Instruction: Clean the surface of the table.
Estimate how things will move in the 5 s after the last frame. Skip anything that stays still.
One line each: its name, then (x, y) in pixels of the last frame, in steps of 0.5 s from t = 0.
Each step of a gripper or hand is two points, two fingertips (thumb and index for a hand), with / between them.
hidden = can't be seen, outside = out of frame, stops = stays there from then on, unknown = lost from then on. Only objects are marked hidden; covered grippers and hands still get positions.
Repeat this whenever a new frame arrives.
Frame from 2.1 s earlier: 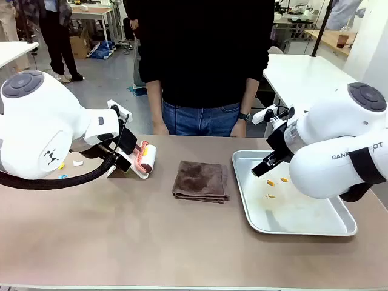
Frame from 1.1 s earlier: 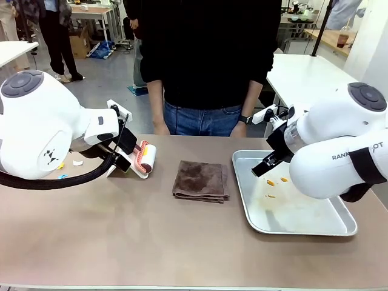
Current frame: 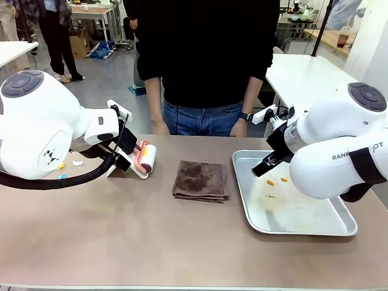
robot's left gripper: (126, 171)/(105, 157) (123, 163)/(102, 150) (93, 142)/(73, 129) (38, 135)/(30, 134) (5, 137)/(14, 146) (20, 139)/(28, 153) (21, 140)/(27, 154) (16, 137)/(22, 151) (24, 112)/(25, 125) (72, 100)/(60, 110) (104, 110)/(88, 123)
robot's right gripper: (273, 159)/(254, 172) (274, 156)/(254, 169) (301, 151)/(279, 156) (351, 144)/(342, 125) (385, 151)/outside (382, 154)/outside (383, 157)/outside (381, 154)/outside (346, 130)/(342, 105) (277, 142)/(258, 130) (243, 156)/(219, 152)

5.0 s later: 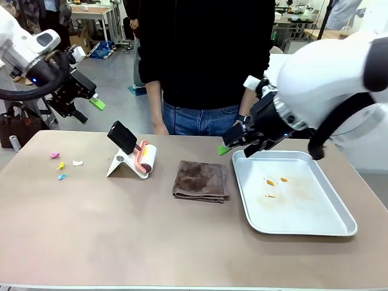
robot's left gripper: (104, 110)/(88, 123) (104, 111)/(88, 124) (109, 116)/(91, 130) (124, 125)/(103, 139) (128, 126)/(108, 139) (134, 128)/(114, 141) (130, 129)/(110, 143) (131, 131)/(111, 144) (131, 131)/(110, 145) stops
robot's right gripper: (243, 156)/(219, 152) (234, 161)/(210, 156) (243, 168)/(216, 162) (234, 171)/(206, 167) (222, 168)/(193, 166) (223, 171)/(196, 169) (225, 174)/(198, 173) (228, 176)/(201, 175) (229, 183)/(202, 180) stops

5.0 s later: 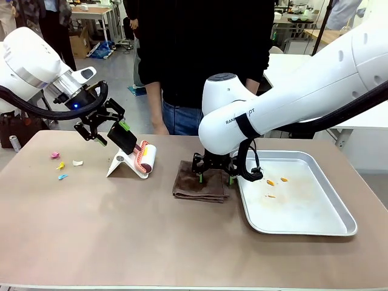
lint roller with black handle: (134, 148) (134, 148) (135, 148) (135, 148) (135, 140) (135, 127) (99, 123) (63, 119) (29, 121) (3, 131) (0, 134)
brown folded cloth: (201, 181) (203, 182) (205, 182) (205, 181) (202, 178) (197, 172) (235, 167) (272, 161) (315, 164) (355, 176) (356, 178)
robot's left gripper: (128, 131)/(108, 145) (125, 136)/(114, 143) (126, 138)/(118, 143) (125, 137)/(121, 140) (126, 135)/(121, 138) (125, 118)/(121, 122) (103, 117)/(101, 122) (59, 107)/(60, 114) outside outside outside
robot's right gripper: (228, 183)/(202, 180) (219, 185)/(211, 184) (215, 184)/(214, 184) (215, 183)/(213, 183) (215, 183)/(212, 182) (204, 165)/(202, 163) (210, 153)/(209, 151) (266, 150)/(266, 148) (333, 151)/(335, 148) (373, 164)/(374, 161) (370, 166)/(371, 163)

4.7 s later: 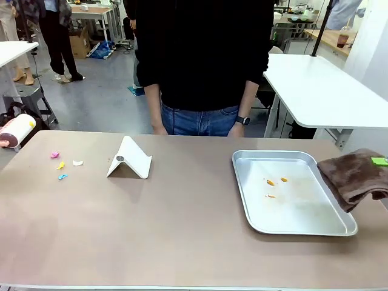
brown folded cloth: (356, 178) (355, 178) (355, 178) (355, 178) (355, 178) (355, 178) (348, 171) (339, 162) (325, 168) (312, 174) (307, 174)
hand on the right: (227, 140)/(230, 149) (227, 140)/(230, 149) (227, 140)/(230, 149) (223, 121)/(222, 131) (241, 118)/(258, 136) (246, 117)/(266, 138) (246, 117)/(266, 138) (246, 117)/(266, 138) (246, 117)/(265, 138) (245, 118)/(265, 138) (242, 119)/(260, 138)
robot's right gripper: (371, 166)/(372, 163) (370, 166)/(371, 163) (370, 166)/(371, 163) (370, 166)/(371, 163) (370, 166)/(371, 163) (370, 166)/(371, 163) (363, 166)/(364, 164) (346, 154)/(345, 153) (329, 161)/(327, 160) (313, 165)/(310, 165) (311, 165)/(309, 164)

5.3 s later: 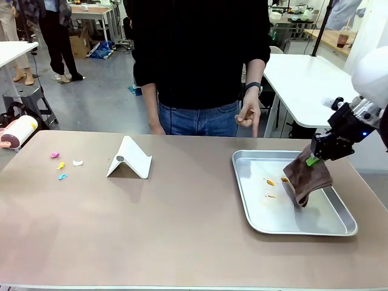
brown folded cloth: (307, 174) (308, 176) (309, 178) (295, 178) (285, 180) (280, 183) (277, 188) (278, 190) (279, 191) (287, 188) (295, 185)
hand on the left: (166, 142)/(162, 150) (160, 141)/(157, 150) (154, 140)/(152, 149) (150, 149)/(147, 158) (151, 148)/(147, 156) (167, 145)/(164, 153) (188, 142)/(184, 150) (183, 142)/(179, 150) (172, 142)/(169, 151) stops
hand on the right: (238, 119)/(255, 139) (231, 128)/(242, 141) (224, 136)/(229, 144) (226, 143)/(230, 151) (228, 140)/(232, 149) (240, 139)/(243, 148) (254, 139)/(256, 148) (247, 140)/(249, 148) (234, 140)/(236, 148) (234, 140)/(237, 148) (237, 139)/(240, 147)
robot's right gripper: (311, 165)/(309, 164) (318, 163)/(316, 162) (309, 165)/(306, 165) (287, 171)/(285, 171) (273, 177)/(271, 176) (266, 180)/(264, 180) (266, 186)/(264, 186) (269, 192)/(267, 193) (270, 192)/(269, 193) (282, 187)/(280, 187) (287, 184)/(285, 184)

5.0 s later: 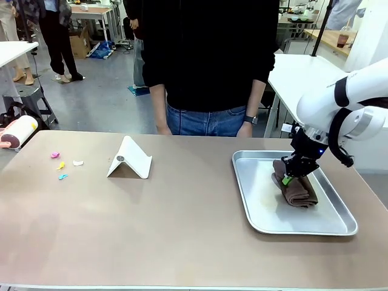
lint roller with black handle: (1, 134) (1, 134) (1, 134) (1, 134) (1, 134) (1, 134) (1, 134) (1, 134) (1, 134) (6, 135) (16, 138)
brown folded cloth: (295, 185) (295, 184) (298, 172) (315, 167) (332, 163) (346, 159) stops
hand on the right: (237, 139)/(240, 147) (249, 104)/(249, 113) (253, 88)/(250, 96) outside outside outside outside outside (247, 139)/(250, 148) (242, 140)/(244, 149) (241, 140)/(244, 149)
robot's right gripper: (287, 184)/(285, 184) (286, 181)/(284, 180) (298, 163)/(297, 162) (326, 152)/(327, 151) (356, 151)/(357, 149) stops

